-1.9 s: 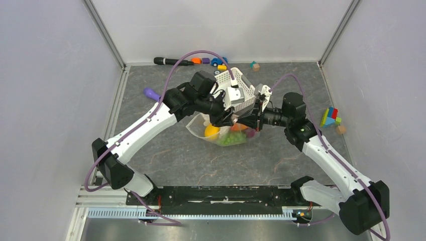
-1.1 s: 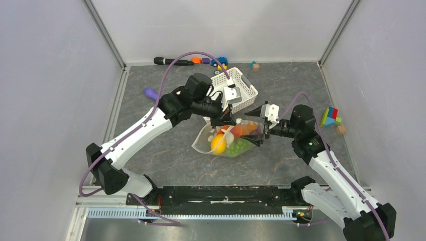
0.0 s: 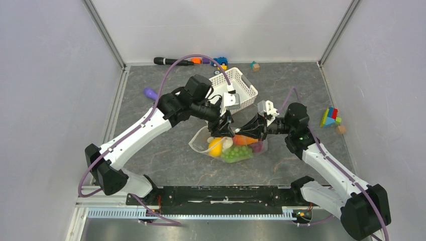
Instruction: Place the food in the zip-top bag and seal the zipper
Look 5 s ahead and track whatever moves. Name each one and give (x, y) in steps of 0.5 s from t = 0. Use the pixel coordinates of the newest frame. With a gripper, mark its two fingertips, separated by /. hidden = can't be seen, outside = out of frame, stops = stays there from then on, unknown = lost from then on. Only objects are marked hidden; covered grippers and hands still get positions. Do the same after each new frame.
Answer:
clear zip-top bag of toy food: (230, 144) (230, 144) (230, 142) (231, 139) (232, 138) (233, 138) (236, 138) (238, 138) (238, 137) (238, 135) (238, 132)
robot's left gripper: (234, 123)/(235, 136) (237, 119)/(238, 131) (237, 118)/(238, 125) (239, 121)/(239, 123) (239, 121)/(239, 122) (236, 122)/(237, 123) (235, 121)/(235, 122) (233, 122)/(233, 123) (231, 123)/(231, 123) stops
robot's right gripper: (235, 132)/(235, 132) (235, 131)/(235, 131) (235, 126)/(235, 126) (235, 125)/(235, 125) (235, 124)/(235, 124) (236, 125)/(236, 125) (238, 122)/(238, 122) (240, 121)/(240, 121) (242, 119)/(242, 119) (245, 116)/(245, 116) (249, 112)/(249, 112)

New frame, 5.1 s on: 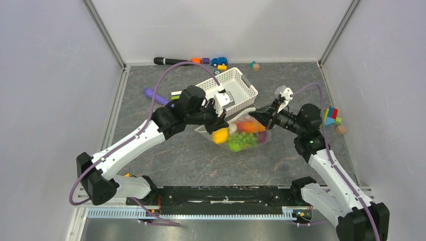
clear zip-top bag of toy food: (238, 131) (239, 131) (240, 130) (241, 129) (243, 129) (246, 128) (250, 127) (251, 127) (253, 126) (259, 125) (270, 121)
robot's left gripper: (228, 124)/(228, 124) (226, 125)/(226, 125) (226, 125)/(226, 126) (225, 125)/(225, 125) (225, 124)/(225, 125) (225, 124)/(225, 125) (225, 124)/(225, 124) (224, 124)/(224, 125) (223, 124)/(223, 124) (217, 117)/(228, 133) (182, 100)/(203, 105)
robot's right gripper: (250, 111)/(250, 111) (254, 109)/(254, 109) (256, 109)/(256, 109) (259, 108)/(259, 108) (262, 107)/(262, 107) (268, 107)/(268, 107) (274, 106)/(274, 106) (275, 106)/(275, 106) (277, 106)/(277, 106) (278, 105)/(278, 105) (295, 106)/(295, 106)

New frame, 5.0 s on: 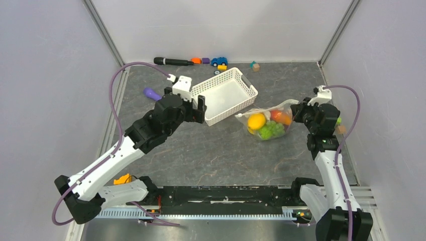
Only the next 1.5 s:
clear zip-top bag of toy food: (270, 121) (280, 118) (287, 129) (289, 143)
robot's left gripper: (185, 101)/(206, 106) (163, 101)/(184, 98) (161, 103)/(181, 98) (159, 104)/(180, 99)
robot's right gripper: (292, 105)/(292, 105) (316, 113)/(317, 114) (313, 101)/(334, 109) (327, 98)/(349, 109)

